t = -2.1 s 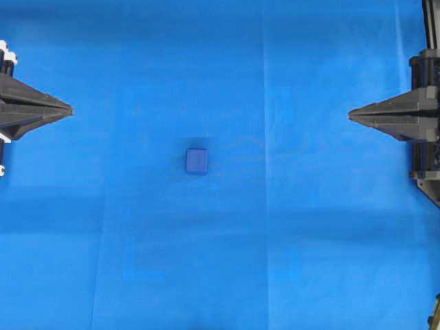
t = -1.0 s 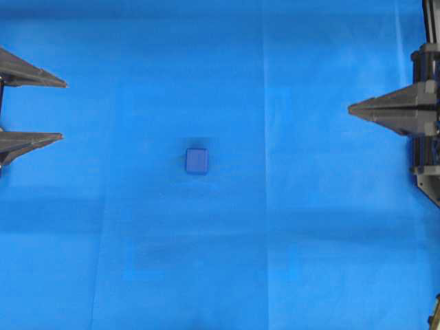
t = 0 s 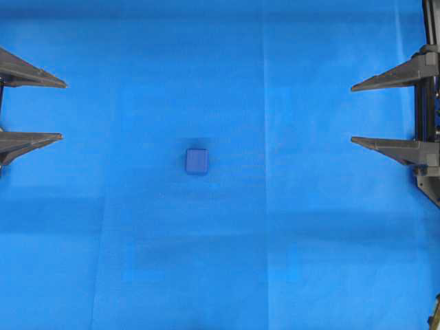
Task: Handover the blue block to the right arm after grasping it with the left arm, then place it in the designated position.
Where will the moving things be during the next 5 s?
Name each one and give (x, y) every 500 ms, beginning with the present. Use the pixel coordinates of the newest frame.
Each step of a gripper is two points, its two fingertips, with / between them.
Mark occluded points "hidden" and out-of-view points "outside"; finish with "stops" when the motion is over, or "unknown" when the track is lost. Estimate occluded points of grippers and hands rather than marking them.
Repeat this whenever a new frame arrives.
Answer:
robot's left gripper: (64, 78)/(55, 143) (112, 68)/(107, 135) (216, 75)/(216, 141) (243, 98)/(244, 158) (222, 122)/(221, 179) (216, 129)/(216, 186) (216, 129)/(216, 186) (215, 129)/(216, 186) (215, 129)/(216, 186) (213, 136)/(214, 189) (201, 146)/(202, 192)
robot's right gripper: (360, 145)/(356, 82) (358, 146)/(354, 83) (357, 146)/(353, 82) (357, 146)/(353, 82) (357, 145)/(353, 82) (356, 145)/(352, 82) (356, 145)/(352, 82) (355, 145)/(352, 82) (355, 145)/(351, 83) (353, 146)/(349, 83) (348, 146)/(345, 84)

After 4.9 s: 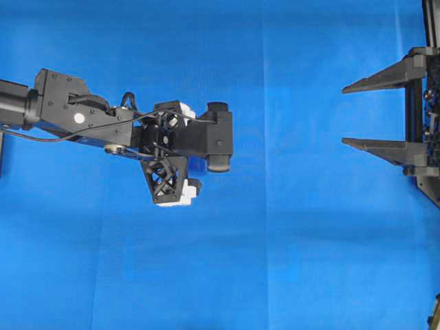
blue block: (197, 162) (197, 162) (197, 162) (196, 161) (196, 160) (195, 159) (194, 153) (192, 148) (190, 143) (196, 138) (200, 133)
robot's left gripper: (203, 147)/(204, 194) (199, 145)/(202, 189) (200, 148)/(202, 191) (201, 164)/(202, 188) (198, 164)/(198, 189) (202, 153)/(201, 181) (202, 137)/(202, 168) (200, 134)/(200, 166) (200, 133)/(200, 165) (201, 133)/(201, 165) (214, 124)/(213, 157)

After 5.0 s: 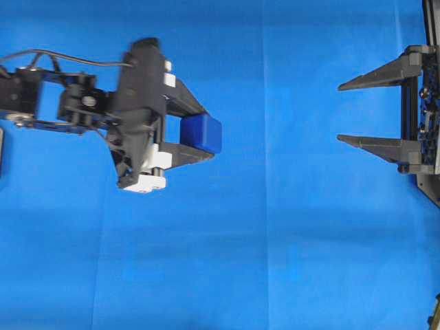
blue block: (201, 133) (176, 112) (169, 106) (168, 105) (168, 105) stops
robot's left gripper: (214, 124)/(213, 158) (191, 100)/(189, 136) (185, 93)/(183, 130) (185, 92)/(183, 129) (184, 92)/(182, 129) (183, 92)/(181, 129) stops
robot's right gripper: (345, 143)/(343, 81) (347, 143)/(345, 79) (346, 138)/(354, 71) (341, 133)/(357, 91) (337, 133)/(352, 98) (336, 133)/(351, 98) (319, 133)/(327, 98) (256, 137)/(253, 102) (184, 134)/(168, 98) (163, 133)/(143, 97) (161, 125)/(149, 103)

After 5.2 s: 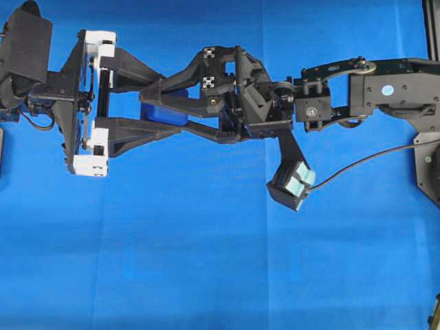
blue block: (164, 105) (166, 107) (176, 106) (219, 102) (235, 102) (248, 98) (256, 89) (256, 89) (257, 89) (262, 100) (266, 110)
robot's left gripper: (179, 93)/(177, 129) (180, 79)/(176, 145) (178, 79)/(175, 145) (152, 77)/(147, 143) (148, 75)/(142, 142) stops
robot's right gripper: (162, 121)/(149, 99) (162, 119)/(149, 97) (162, 119)/(150, 96) (221, 114)/(215, 87) (238, 115)/(233, 86) (238, 123)/(235, 80) (246, 112)/(247, 72) (246, 112)/(247, 72) (247, 111)/(248, 72) (247, 114)/(249, 75) (255, 130)/(259, 96)

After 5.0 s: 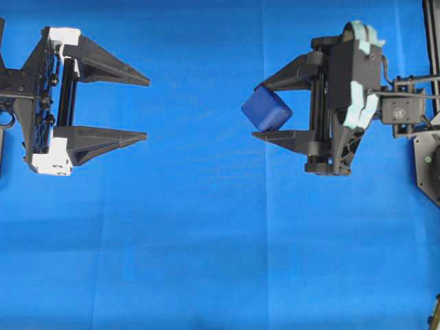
blue block: (266, 109) (268, 113) (268, 113) (239, 135) (205, 146) (197, 148) (195, 149) (197, 150) (207, 150) (217, 150) (221, 151)
robot's right gripper: (254, 129)/(258, 95) (257, 133)/(261, 99) (257, 133)/(261, 99) (226, 156)/(230, 125) (195, 164)/(198, 138) (188, 166)/(191, 142) (186, 167)/(189, 143) (185, 170)/(189, 141) (184, 171)/(190, 137) (185, 162)/(192, 127) (204, 138)/(213, 96)

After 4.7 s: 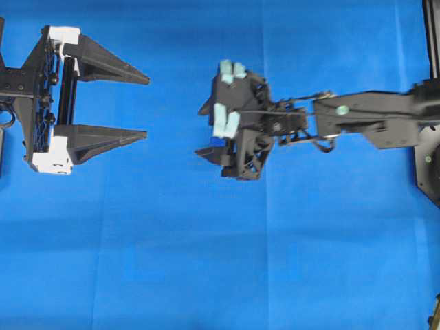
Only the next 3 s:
robot's right gripper: (191, 155)/(198, 116) (220, 123)/(230, 79) (278, 102)/(288, 53) (284, 101)/(293, 52) (283, 111)/(288, 60) (289, 113)/(291, 62) (289, 113)/(290, 62)

